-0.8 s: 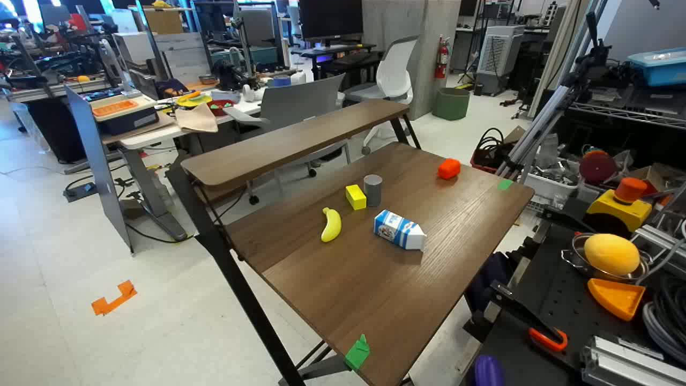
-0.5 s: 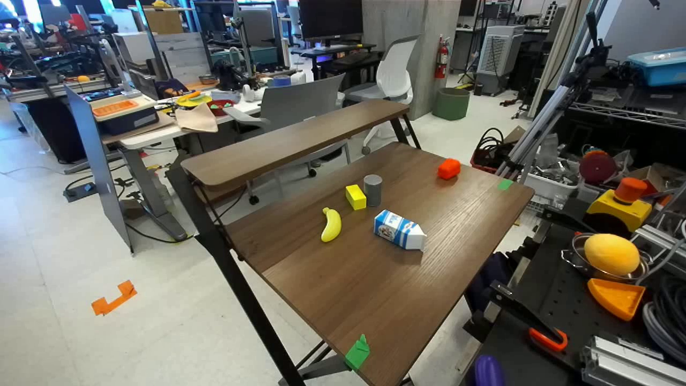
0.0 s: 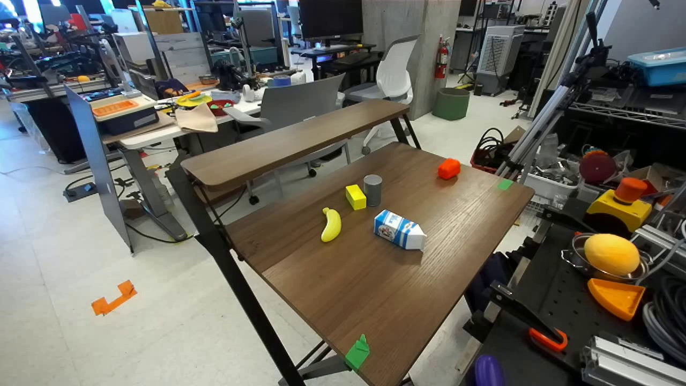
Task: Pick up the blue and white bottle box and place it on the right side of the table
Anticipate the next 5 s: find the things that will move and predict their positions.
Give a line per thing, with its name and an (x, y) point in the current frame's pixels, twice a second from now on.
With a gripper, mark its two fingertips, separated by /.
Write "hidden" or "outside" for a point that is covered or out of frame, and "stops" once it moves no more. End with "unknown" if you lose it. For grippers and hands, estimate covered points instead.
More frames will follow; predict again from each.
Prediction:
blue and white milk carton: (399, 229) (399, 229) (399, 229) (399, 229) (399, 229) (395, 231) (391, 232) (389, 231) (396, 198) (404, 166) (421, 135)
gripper: outside outside (519, 58)/(462, 51) (457, 127)/(408, 126) (424, 189)/(382, 186) (399, 221)/(360, 222) (399, 229)/(361, 233) (395, 232)/(372, 235) (393, 230)/(374, 234) (402, 179)/(381, 179) (426, 144)/(405, 140)

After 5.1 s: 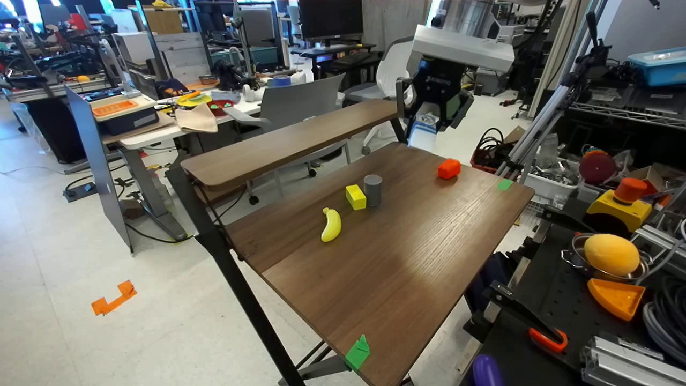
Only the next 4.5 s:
blue and white milk carton: (424, 131) (431, 122) (421, 130) (398, 141) (379, 152) (381, 160) (383, 167) stops
gripper: (429, 141)/(409, 137) (441, 134)/(423, 127) (432, 141)/(418, 135) (402, 151)/(390, 145) (393, 165)/(382, 160) (397, 173)/(386, 169) (398, 177)/(387, 173) (403, 175)/(382, 169) (400, 174)/(374, 166) (391, 138)/(360, 126)

